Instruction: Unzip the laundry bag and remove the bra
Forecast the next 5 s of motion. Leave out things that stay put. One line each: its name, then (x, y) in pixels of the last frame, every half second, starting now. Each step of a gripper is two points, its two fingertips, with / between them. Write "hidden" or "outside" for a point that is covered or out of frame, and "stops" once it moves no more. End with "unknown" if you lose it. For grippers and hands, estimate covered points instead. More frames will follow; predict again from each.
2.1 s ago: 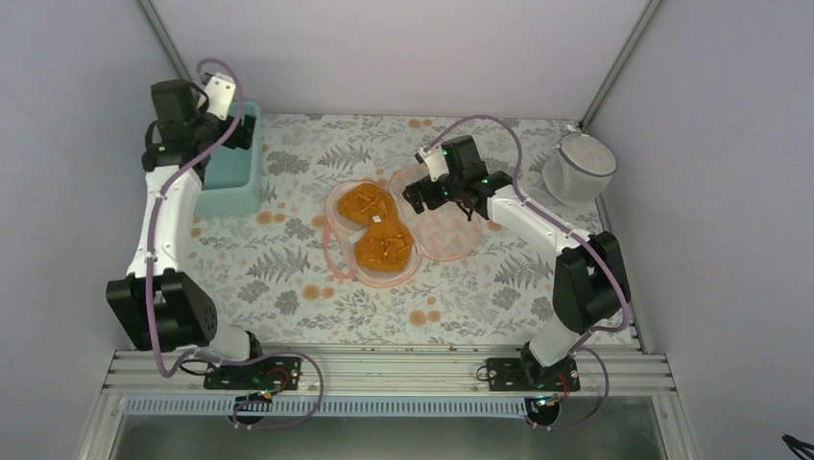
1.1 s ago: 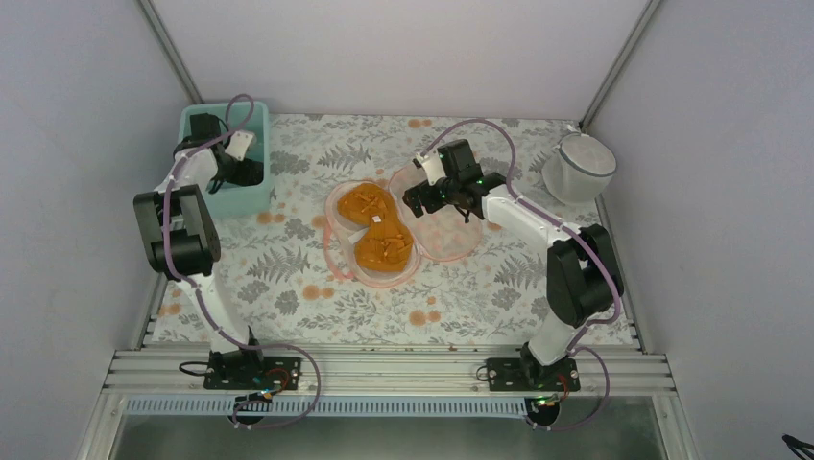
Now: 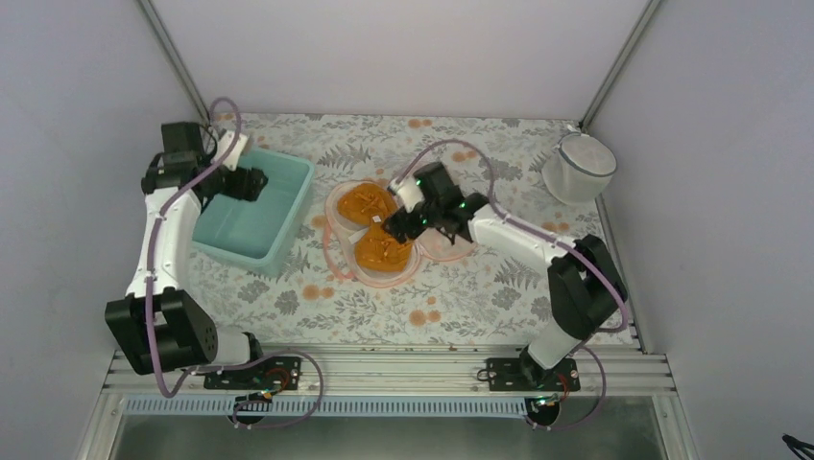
orange bra: (376, 227) (375, 224) (375, 220) (374, 216) (373, 213) (374, 213) (363, 203) (310, 174) (249, 198) (246, 210) (251, 213)
robot's left gripper: (236, 170)/(268, 180) (324, 182)/(351, 185) (332, 194)/(360, 193) (337, 149)/(352, 175) (350, 187)/(332, 215) (353, 203)/(346, 211) (340, 197)/(340, 198) (271, 184)/(272, 185) (219, 221)/(220, 223) (226, 235)/(228, 236) (209, 204)/(225, 227)
robot's right gripper: (382, 228)/(404, 209) (373, 276)/(386, 244) (382, 268)/(388, 251) (386, 252)/(386, 251) (389, 255)/(389, 254) (390, 254)/(391, 253) (381, 216)/(381, 215) (321, 173)/(321, 172) (272, 197)/(272, 196) (269, 203)/(269, 202) (269, 204)/(269, 203)

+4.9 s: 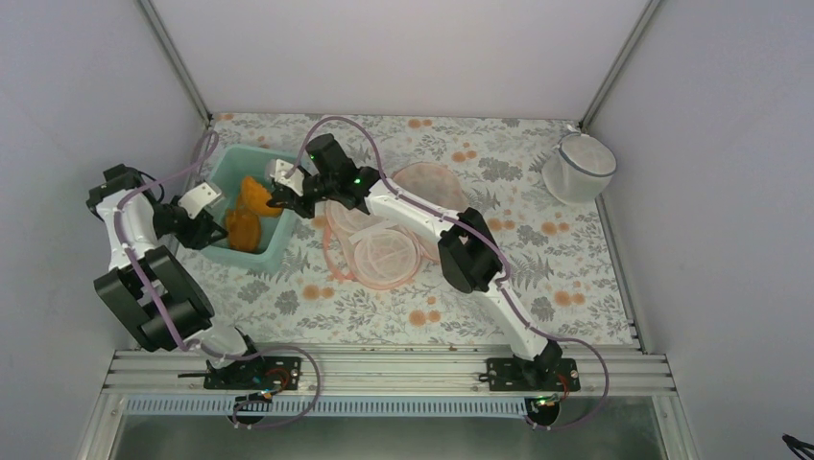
robot's left gripper: (212, 218)/(226, 234) (238, 170)/(243, 213) (261, 185)/(258, 208) (259, 191)/(260, 193) (260, 180)/(260, 181) (255, 174)/(256, 175) (256, 173)/(257, 174) (250, 170)/(260, 175) (220, 142)/(245, 154) (241, 170)/(260, 183) (240, 182)/(254, 205)
robot's right gripper: (269, 204)/(269, 203) (270, 206)/(270, 205) (271, 212)/(271, 211) (272, 214)/(276, 190) (280, 188)/(286, 157) (281, 188)/(286, 157) (285, 196)/(292, 165) (283, 195)/(289, 163) (286, 195)/(293, 163) (291, 194)/(300, 161) (296, 202)/(304, 170)

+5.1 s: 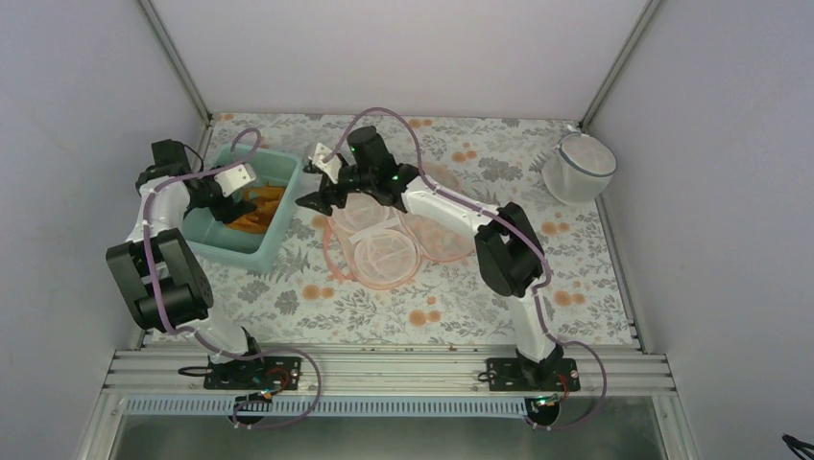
pink patterned mesh laundry bag: (404, 225) (404, 225) (404, 225) (402, 226) (423, 211) (421, 210) (403, 221) stops
robot's left gripper: (242, 183)/(255, 207) (257, 151)/(274, 174) (338, 181)/(356, 207) (339, 227)/(362, 243) (341, 238)/(364, 252) (350, 232)/(372, 247) (351, 229)/(373, 245) (351, 202)/(371, 223) (302, 121)/(335, 148) (263, 169)/(303, 183) (261, 189)/(303, 201)
robot's right gripper: (297, 202)/(306, 171) (402, 167)/(431, 157) (445, 195)/(471, 192) (455, 197)/(456, 197) (475, 168)/(476, 168) (419, 176)/(420, 176) (382, 206)/(383, 206) (371, 205)/(398, 201) (474, 155)/(509, 149) (500, 181)/(538, 177) (497, 193)/(534, 186)

